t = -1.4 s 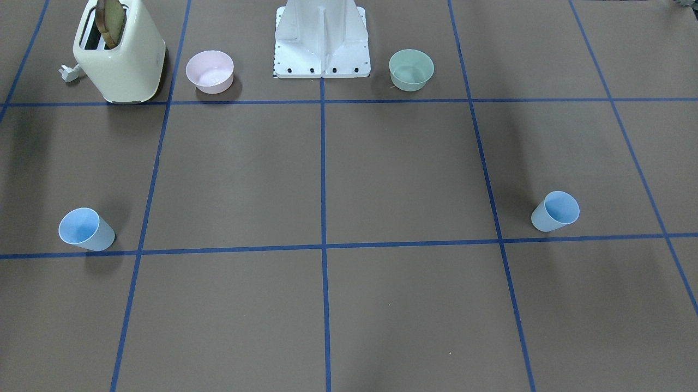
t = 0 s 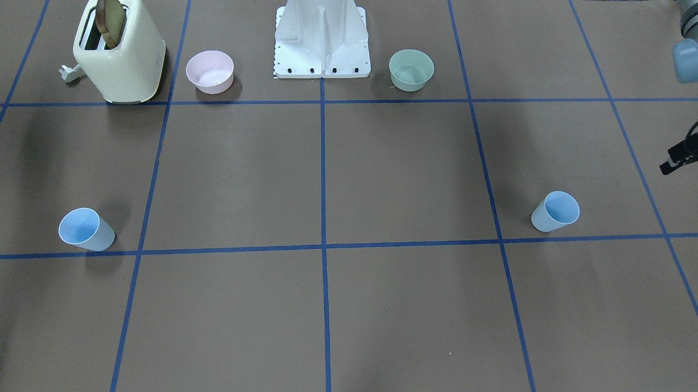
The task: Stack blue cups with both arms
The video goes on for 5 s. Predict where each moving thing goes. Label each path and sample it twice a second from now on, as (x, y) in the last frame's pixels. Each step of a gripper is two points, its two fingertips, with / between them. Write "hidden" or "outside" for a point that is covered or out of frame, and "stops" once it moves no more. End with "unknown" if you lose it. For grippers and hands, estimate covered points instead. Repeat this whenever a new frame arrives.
light blue cup: (555, 211) (555, 211) (555, 211) (555, 211) (555, 211) (555, 211) (549, 209) (544, 208) (509, 206) (459, 204) (402, 195)
robot's left gripper: outside/(662, 172) (648, 187)/(611, 185) (609, 191)/(573, 190) (601, 201)/(566, 200) (596, 205)/(563, 203) (580, 205)/(553, 203) (570, 205)/(555, 204) (561, 204)/(560, 204) (540, 211)/(539, 211) (493, 206)/(492, 206) (409, 186)/(408, 186)
robot's right gripper: outside outside (22, 204)/outside (30, 208)/outside (42, 216)/outside (44, 217)/outside (44, 218)/outside (43, 218)/outside (43, 218)/outside (47, 220)/(1, 237) (58, 225)/(12, 242)

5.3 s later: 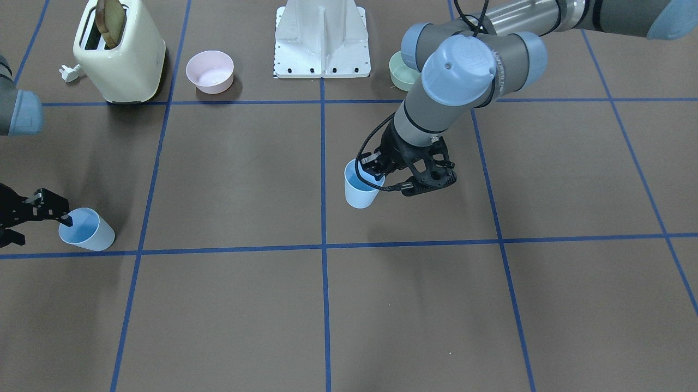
light blue cup: (363, 184) (345, 182) (328, 181) (326, 182) (324, 183) stops
light blue cup: (86, 230) (86, 230) (86, 230) (86, 230) (87, 229) (91, 228) (94, 231) (96, 233) (125, 226) (195, 204) (240, 188)
robot's left gripper: (378, 176)/(377, 176) (350, 166)/(349, 166) (344, 175)/(343, 175) (344, 178)/(343, 178) (340, 179)/(339, 179) (338, 179)/(337, 179) (351, 177)/(322, 178) (355, 178)/(321, 179) (397, 193)/(361, 192) (465, 202)/(421, 198) (548, 206)/(502, 199)
robot's right gripper: (69, 225)/(24, 242) (79, 225)/(35, 242) (81, 226)/(40, 242) (81, 229)/(54, 240) (79, 233)/(63, 239) (77, 235)/(69, 239) (74, 237)/(72, 237) (72, 242)/(71, 242) (88, 242)/(86, 243) (170, 215)/(169, 216) (242, 190)/(241, 191)

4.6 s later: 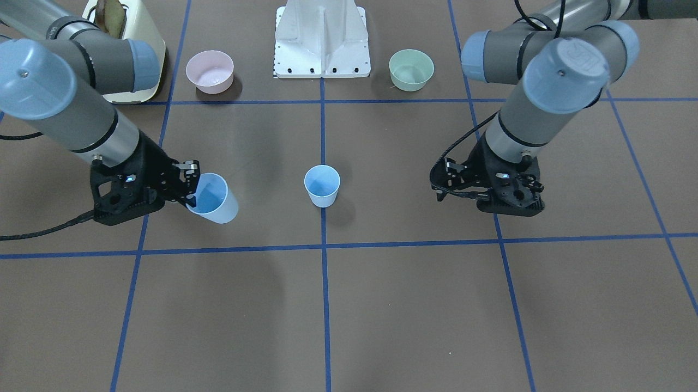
light blue cup: (213, 198) (249, 185) (285, 172) (321, 159) (321, 165) (322, 170) (322, 175) (322, 179) stops
robot's left gripper: (484, 202)/(439, 197) (564, 207)/(517, 199) (589, 207)/(543, 199) (591, 207)/(545, 199) (592, 207)/(546, 199) (592, 207)/(546, 199) (592, 207)/(546, 199) (607, 209)/(560, 201) (688, 214)/(636, 203) outside outside
robot's right gripper: (191, 207)/(190, 208) (256, 186)/(254, 186) (293, 171)/(291, 171) (304, 166)/(303, 166) (306, 172)/(305, 172) (306, 175)/(304, 175) (318, 172)/(290, 179) (310, 183)/(265, 192) (236, 230)/(186, 235) (121, 281)/(61, 288) outside

